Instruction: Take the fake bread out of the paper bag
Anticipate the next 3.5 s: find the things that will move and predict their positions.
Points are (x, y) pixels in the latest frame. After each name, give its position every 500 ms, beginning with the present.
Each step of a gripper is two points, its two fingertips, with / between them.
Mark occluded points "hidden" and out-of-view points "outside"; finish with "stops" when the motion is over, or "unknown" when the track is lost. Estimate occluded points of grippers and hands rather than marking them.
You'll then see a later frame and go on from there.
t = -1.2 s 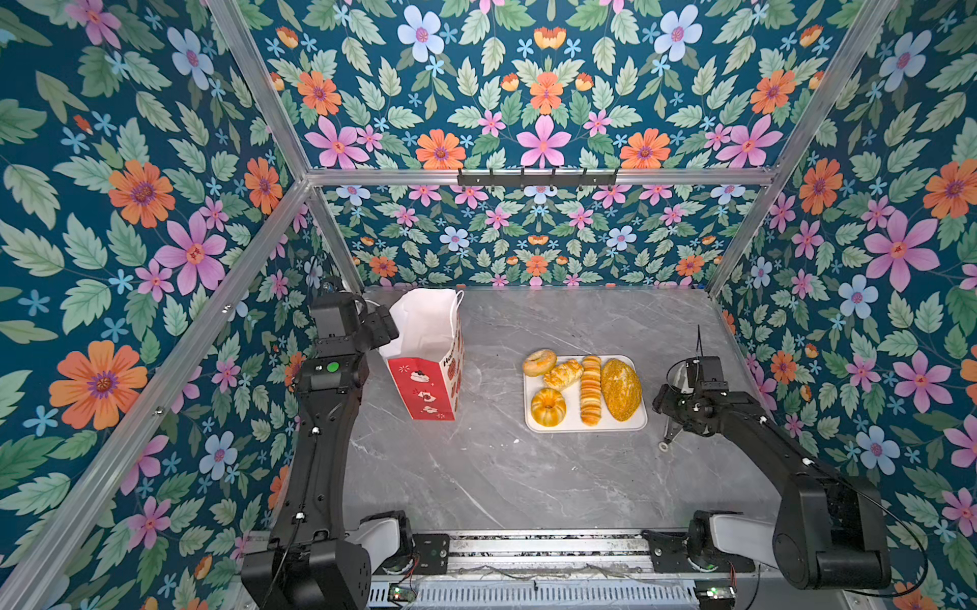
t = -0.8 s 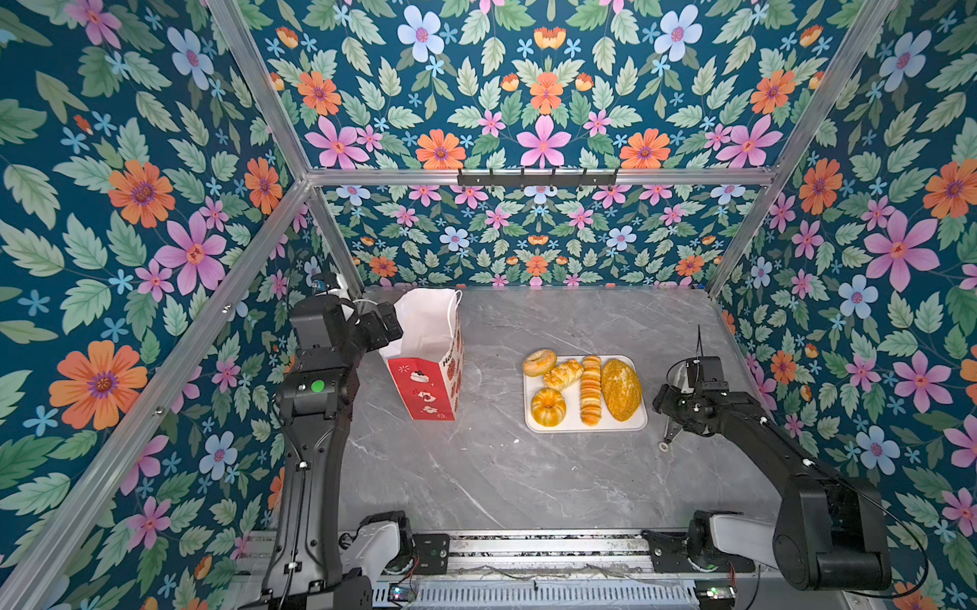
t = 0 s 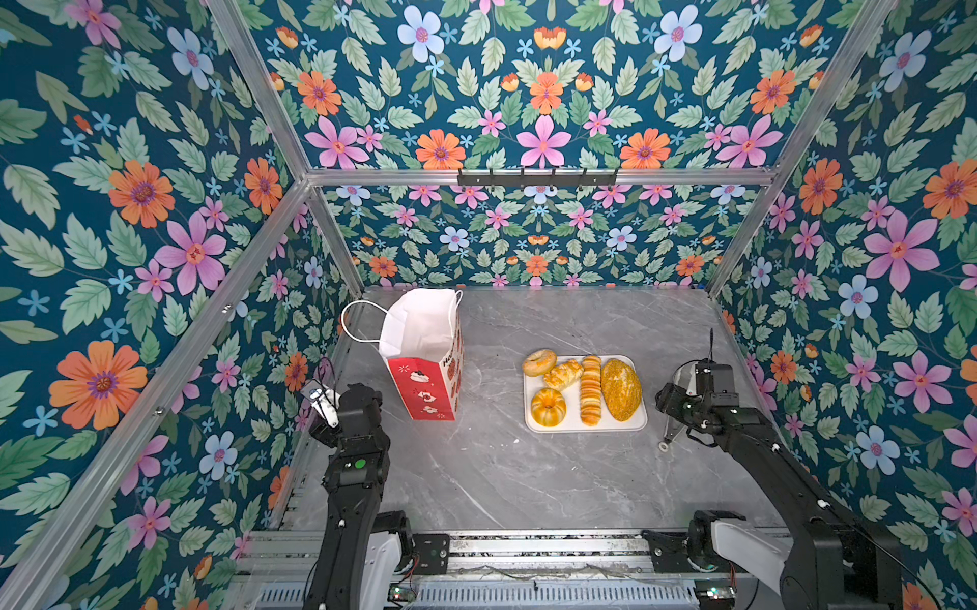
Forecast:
red and white paper bag: (424, 352) (424, 352) (435, 346) (450, 343) stops
robot's left gripper: (323, 414)/(351, 387) (351, 407)/(383, 388) (372, 381)/(406, 372) (384, 367)/(421, 362) stops
robot's right gripper: (657, 397)/(681, 409) (657, 392)/(681, 404) (659, 386)/(684, 395) (665, 376)/(693, 381) (658, 378)/(685, 382) (656, 375)/(693, 381) (649, 380)/(686, 382) (650, 371)/(687, 374)

